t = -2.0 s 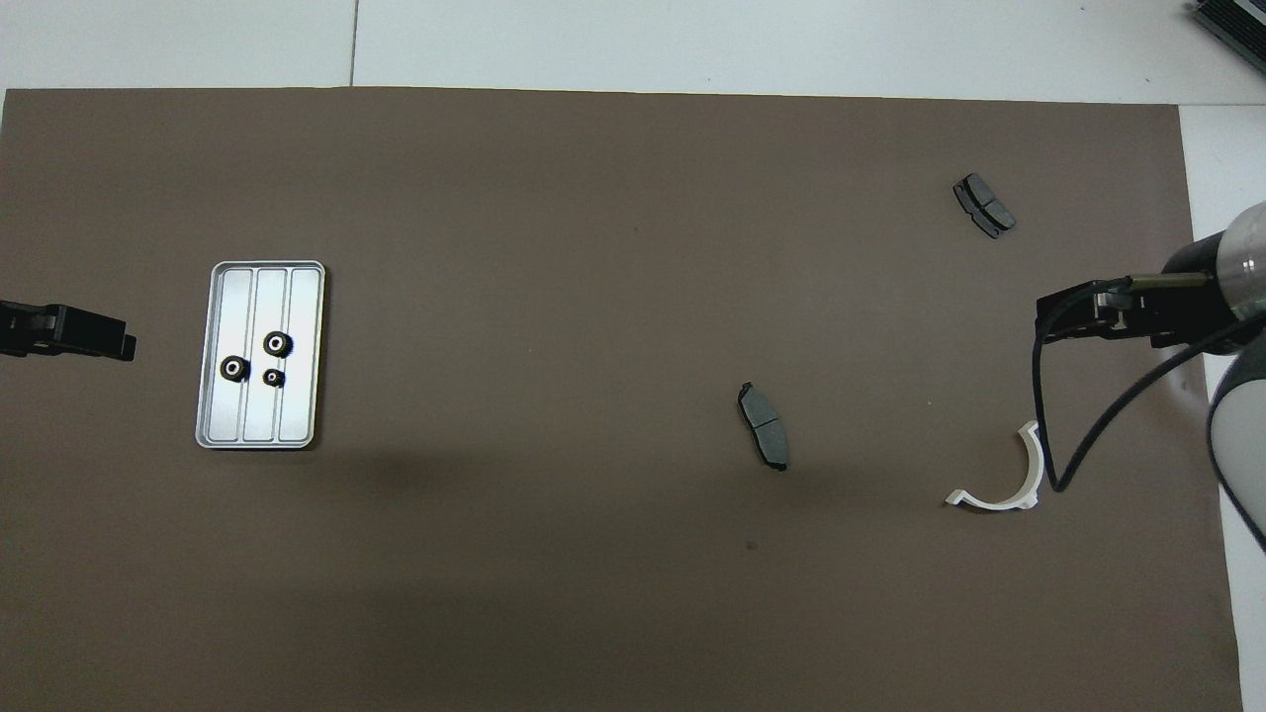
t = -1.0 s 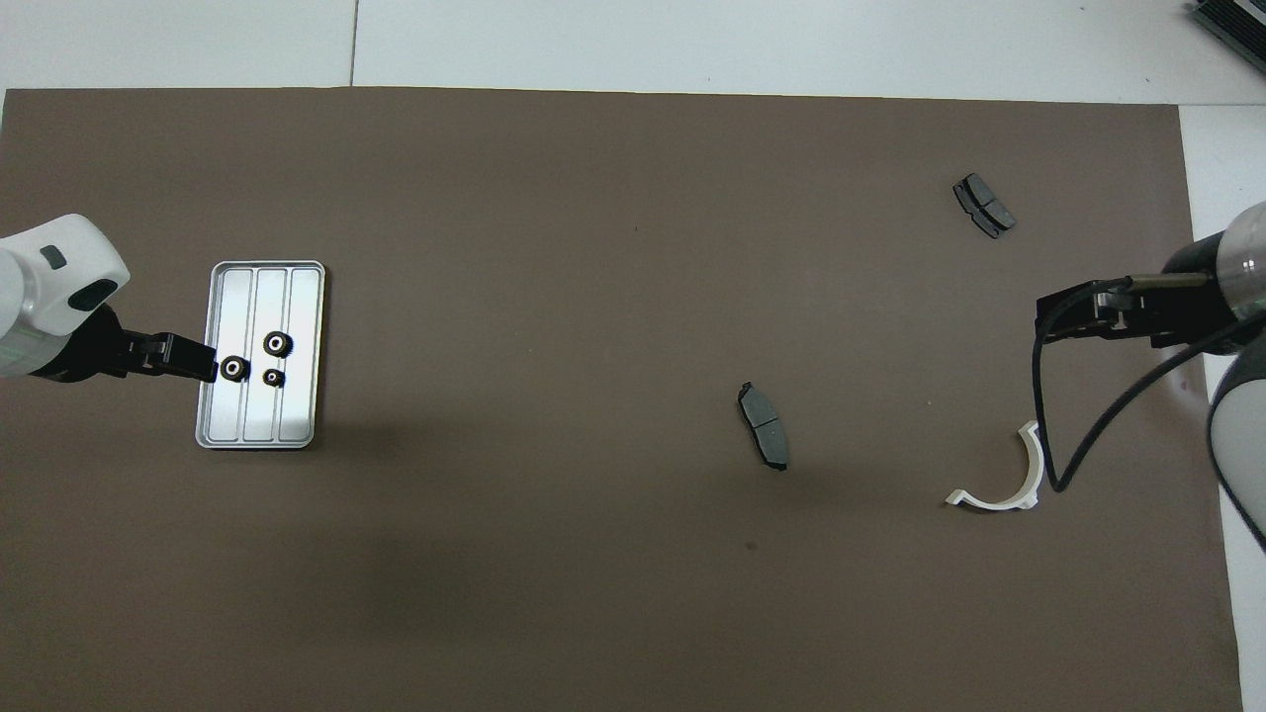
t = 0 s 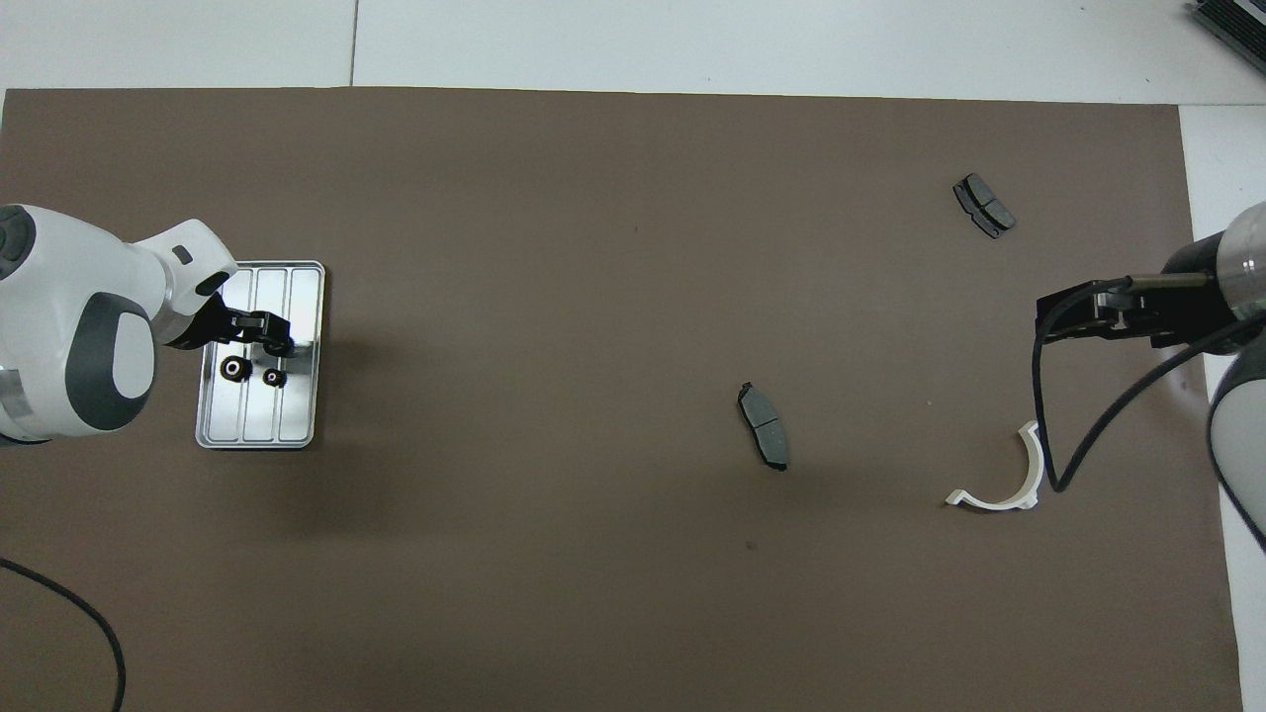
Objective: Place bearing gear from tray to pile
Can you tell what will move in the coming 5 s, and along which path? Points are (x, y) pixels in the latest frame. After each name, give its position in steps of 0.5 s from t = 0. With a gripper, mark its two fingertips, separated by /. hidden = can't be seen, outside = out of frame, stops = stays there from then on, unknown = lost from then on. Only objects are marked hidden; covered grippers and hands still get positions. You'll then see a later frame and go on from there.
black bearing gear: (277, 344) (277, 344) (277, 344) (277, 344) (277, 344) (280, 338) (335, 318) (398, 311) (563, 321) (610, 343) (605, 350)
robot's left gripper: (277, 334)/(222, 331) (284, 333)/(236, 330) (285, 335)/(242, 333) (288, 341)/(251, 338) (281, 340)/(256, 338) (280, 334)/(254, 333) (314, 306)/(287, 306) (437, 315)/(410, 321) (567, 324)/(541, 335) (611, 341)/(580, 355) (577, 323)/(513, 355)

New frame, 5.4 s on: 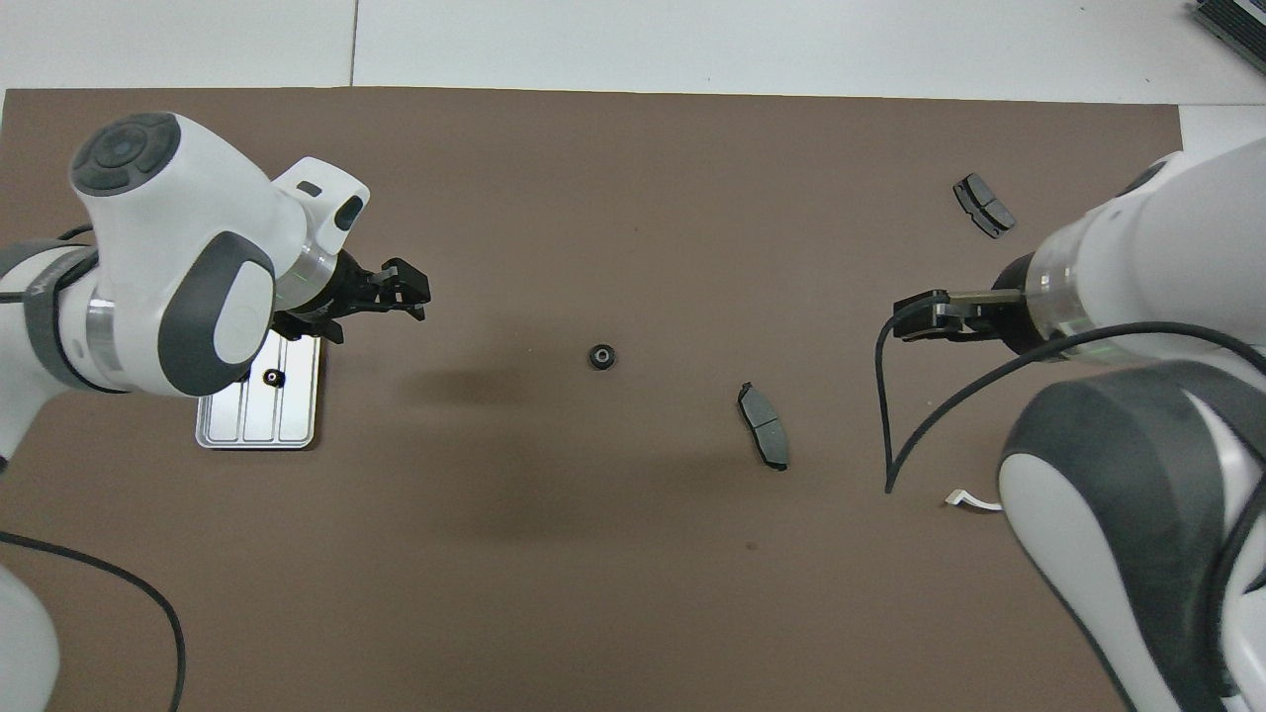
small black bearing gear: (273, 378) (273, 378) (273, 378) (273, 378) (273, 378) (273, 378) (274, 361) (302, 346) (394, 341) (549, 348) (632, 374)
robot's left gripper: (417, 307)/(343, 330) (312, 338)/(240, 345) (296, 361)/(228, 363) (297, 370)/(242, 371) (291, 372)/(257, 373) (284, 374)/(266, 375) (281, 365)/(263, 365) (282, 337)/(263, 339) (393, 340)/(375, 345) (551, 338)/(535, 347) (646, 375)/(626, 388)
robot's right gripper: (1018, 329)/(916, 327) (849, 327)/(762, 322) (727, 333)/(650, 328) (659, 335)/(591, 330) (644, 340)/(584, 337) (636, 350)/(585, 347) (624, 352)/(589, 351) (620, 348)/(595, 347) (713, 301)/(687, 297) (850, 308)/(823, 307) (946, 328)/(920, 328)

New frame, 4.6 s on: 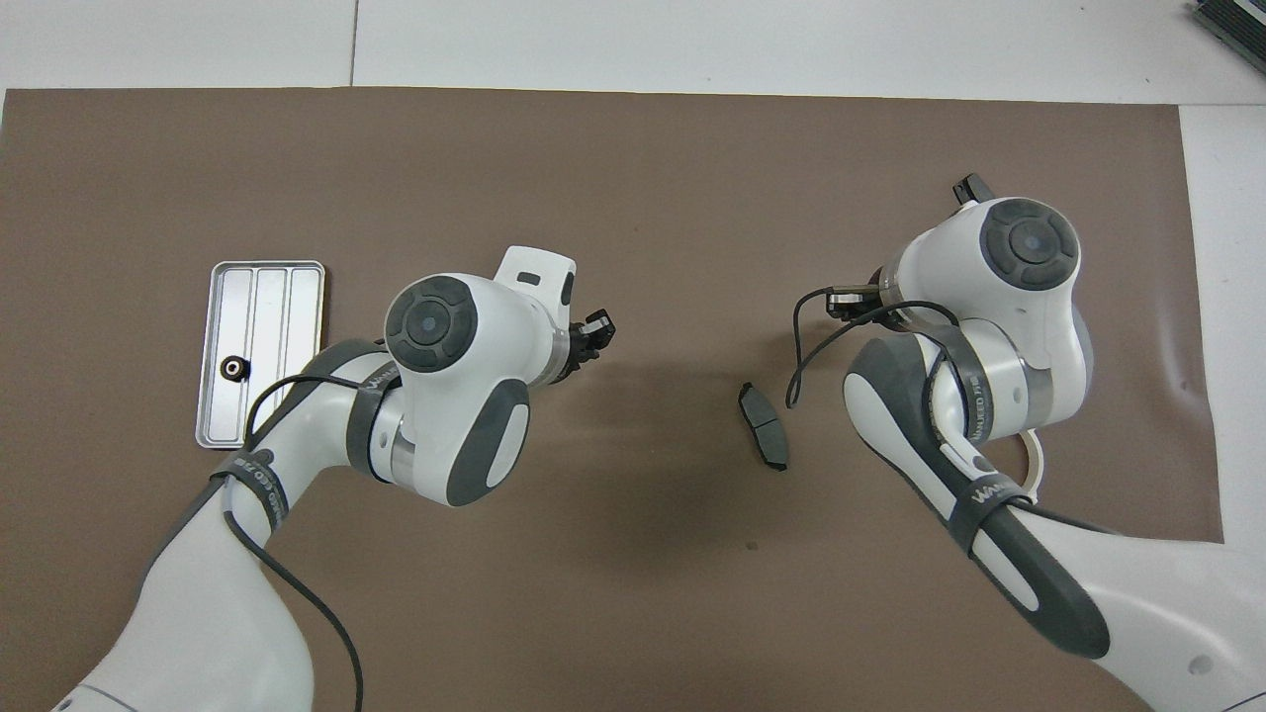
small black bearing gear: (591, 350) (647, 382) (631, 401) (631, 401) (631, 401) (631, 401) hidden hidden hidden hidden hidden
robot's left gripper: (592, 346)/(577, 355) (653, 373)/(623, 395) (600, 340)/(547, 388) (407, 320)/(338, 352) (293, 341)/(219, 351) (274, 354)/(205, 357) (254, 349)/(188, 353) (252, 353)/(201, 356) (249, 354)/(208, 357) (245, 355)/(219, 356) (246, 353)/(221, 355)
robot's right gripper: (877, 311)/(851, 310) (957, 332)/(932, 332) (969, 332)/(931, 331) (961, 314)/(891, 311) (809, 329)/(738, 321) (704, 358)/(635, 350) (664, 385)/(618, 381) (660, 399)/(619, 396) (650, 396)/(633, 395) (754, 318)/(737, 316) (857, 272)/(840, 270)

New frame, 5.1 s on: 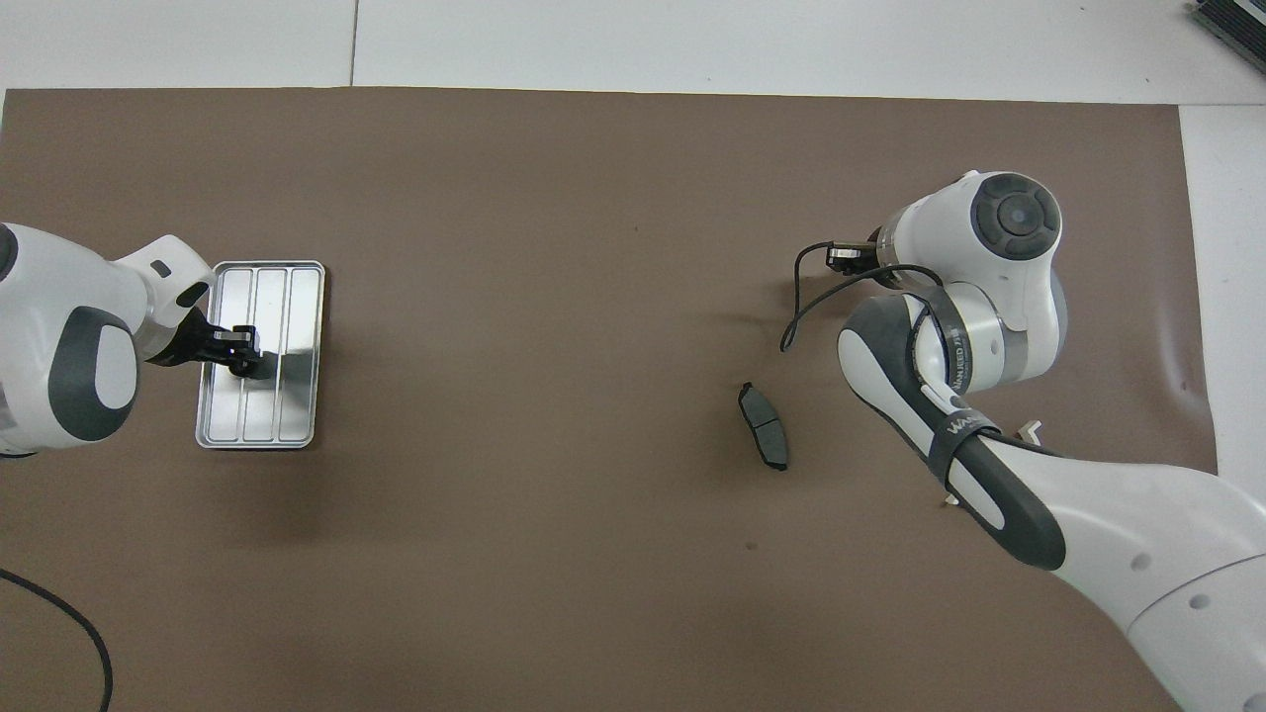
black bearing gear: (239, 364) (328, 357) (486, 366) (604, 371) (622, 372) (619, 374) (619, 374) (619, 374) hidden hidden hidden
robot's left gripper: (248, 350)/(222, 352) (333, 335)/(307, 340) (494, 352)/(470, 363) (627, 357)/(606, 371) (631, 346)/(607, 363) (596, 323)/(559, 354) (432, 311)/(385, 339) (273, 324)/(199, 343) (185, 272)/(93, 286) (157, 260)/(62, 272) (142, 260)/(37, 265)
robot's right gripper: (869, 266)/(852, 264) (886, 244)/(864, 241) (913, 228)/(846, 220) (935, 263)/(862, 256) (939, 299)/(861, 294) (856, 321)/(778, 315) (742, 341)/(666, 336) (664, 361)/(595, 359) (654, 364)/(596, 363) (646, 368)/(606, 367) (633, 370)/(608, 369)

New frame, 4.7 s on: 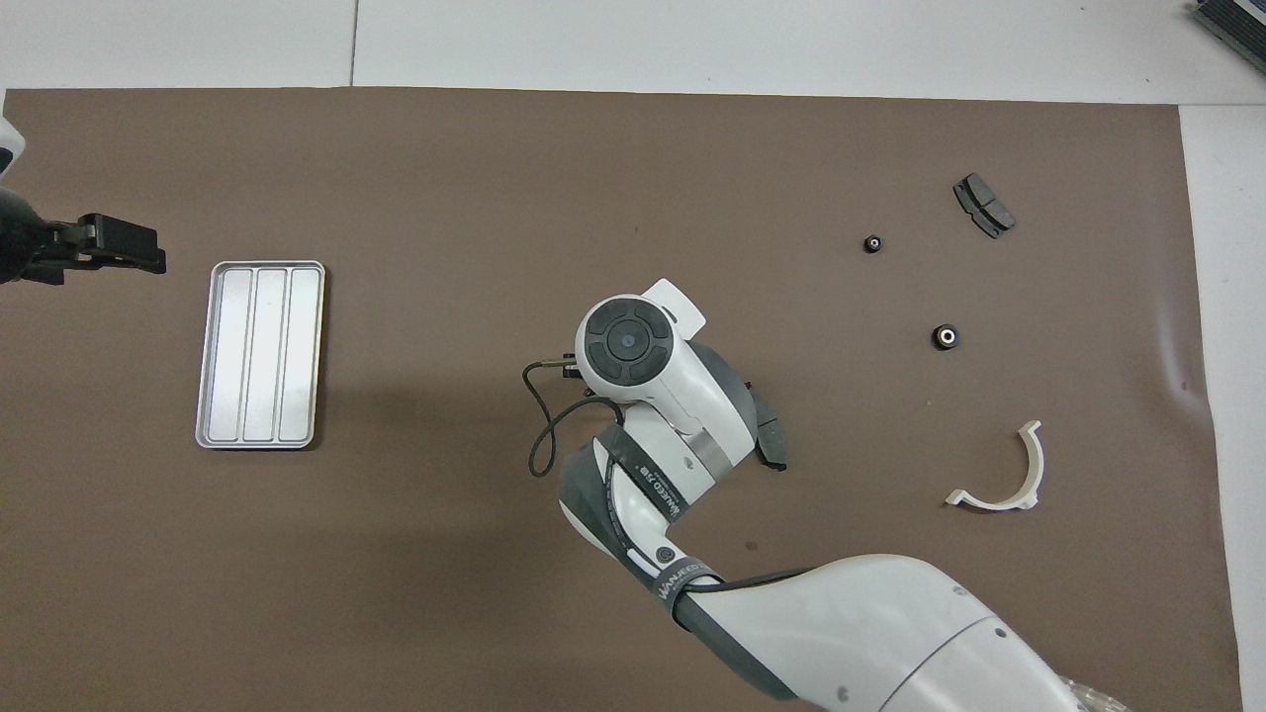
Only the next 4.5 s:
robot's left gripper: (147, 258)/(49, 269) (145, 260)/(40, 265) (151, 272)/(45, 275) (206, 276)/(102, 272) (216, 277)/(116, 284) (207, 274)/(108, 288) (180, 275)/(77, 290) (181, 276)/(77, 289) (171, 274)/(66, 289) (159, 274)/(54, 290)
robot's right gripper: (638, 368)/(612, 368) (654, 347)/(629, 345) (802, 332)/(775, 330) (883, 355)/(858, 355) (922, 341)/(852, 341) (1016, 279)/(930, 274) (1128, 291)/(1023, 280) (1201, 316)/(1088, 299) (1191, 335)/(1078, 322) (1187, 336)/(1074, 325)

